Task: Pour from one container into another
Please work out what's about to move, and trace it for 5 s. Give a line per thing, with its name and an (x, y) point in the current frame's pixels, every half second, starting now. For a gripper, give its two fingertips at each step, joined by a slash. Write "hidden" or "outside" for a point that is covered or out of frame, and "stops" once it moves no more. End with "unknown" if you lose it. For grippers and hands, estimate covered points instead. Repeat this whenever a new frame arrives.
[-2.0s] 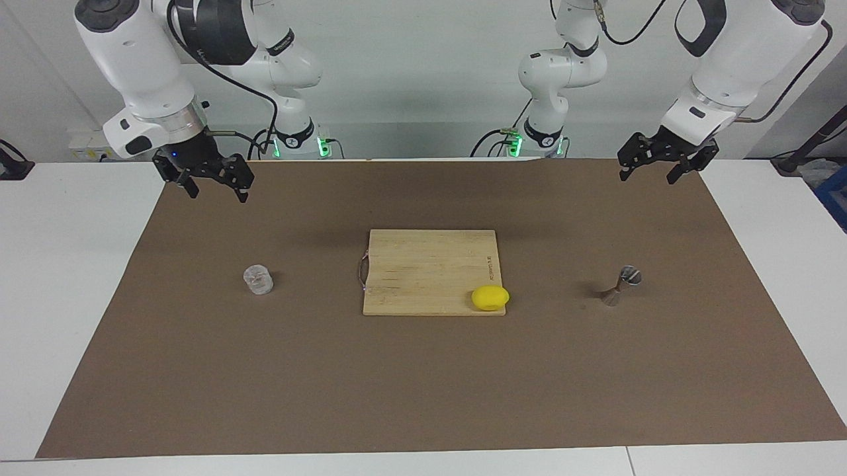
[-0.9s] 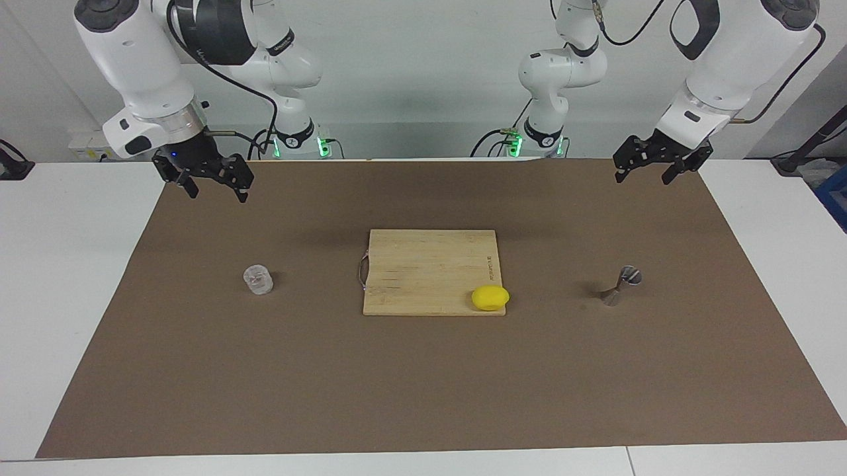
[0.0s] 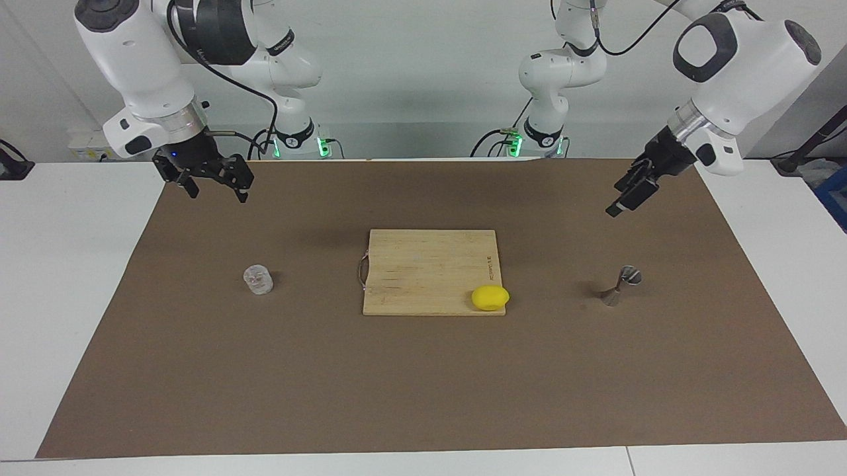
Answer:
metal jigger: (622, 286) (622, 286) (622, 286) (622, 286) (622, 286) (622, 286) (622, 286) (624, 287) (600, 286) (501, 276) (446, 272)
robot's left gripper: (612, 211)/(619, 189) (666, 254)/(637, 224) (668, 269)/(635, 240) (658, 275)/(625, 248) (650, 285)/(617, 259) (647, 289)/(615, 264) (643, 289)/(618, 270) (645, 288)/(626, 274) (616, 286)/(599, 269) (493, 272)/(480, 253) (421, 261)/(411, 245)
robot's right gripper: (197, 195)/(243, 199) (201, 192)/(238, 208) (213, 205)/(229, 231) (223, 239)/(227, 269) (238, 257)/(237, 288) (240, 264)/(237, 295) (247, 267)/(243, 298) (250, 264)/(247, 295) (251, 265)/(249, 295) (254, 264)/(252, 294) (261, 265)/(257, 296)

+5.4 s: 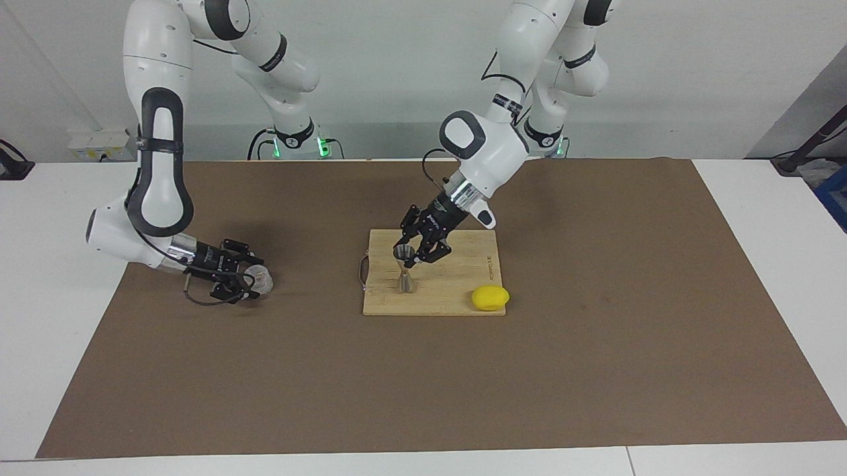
small clear glass: (258, 279) (258, 279) (258, 279) (257, 279) (279, 276) (315, 271) (344, 266) (374, 262) (384, 260) stops
robot's left gripper: (408, 269)/(398, 254) (406, 274)/(395, 258) (410, 276)/(391, 248) (428, 262)/(408, 234) (511, 282)/(493, 256) (580, 288)/(574, 262) (628, 245)/(653, 226) (623, 192)/(667, 192) (618, 171)/(662, 172) (627, 167)/(673, 168) (626, 167)/(671, 168)
robot's right gripper: (263, 265)/(259, 296) (264, 268)/(261, 294) (266, 273)/(262, 295) (266, 276)/(263, 293) (282, 269)/(279, 286) (315, 268)/(311, 287) (350, 264)/(347, 283) (375, 261)/(372, 279) (382, 261)/(381, 278) stops

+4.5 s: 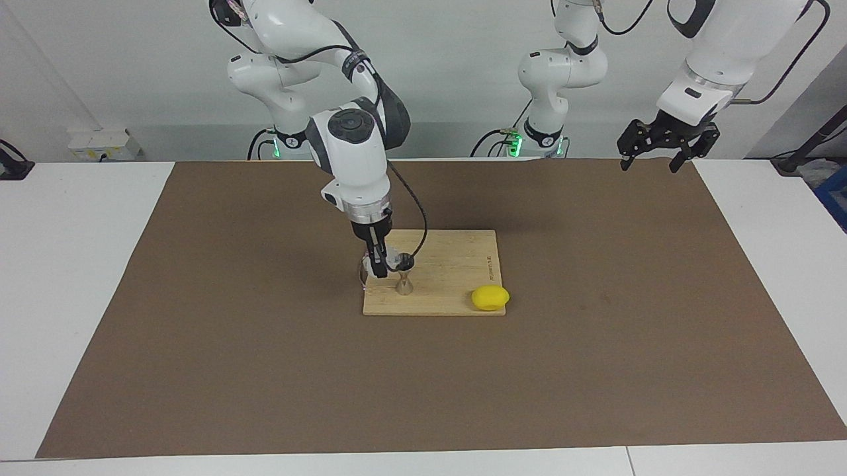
small clear glass: (384, 260) (381, 262) (380, 262) (379, 262) (379, 259) (379, 259) (379, 261) (377, 263) (355, 268) (320, 274) (294, 276)
robot's right gripper: (380, 259)/(382, 276) (379, 259)/(383, 275) (378, 258)/(384, 274) (378, 259)/(386, 274) (377, 258)/(386, 273) (378, 257)/(387, 272) (378, 257)/(384, 272) (376, 257)/(380, 274) (348, 268)/(349, 287) (321, 273)/(320, 291) (287, 274)/(286, 291)

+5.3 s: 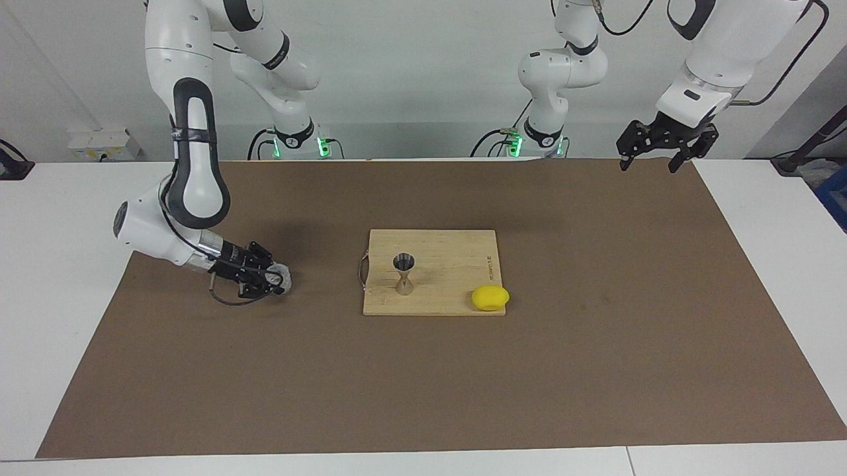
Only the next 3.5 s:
robot's right gripper: (284, 275)/(283, 291) (275, 267)/(271, 296) (237, 259)/(241, 286) (228, 258)/(253, 271) (245, 249)/(281, 256) (212, 214)/(255, 222) (222, 202)/(266, 209) (212, 186)/(258, 190)

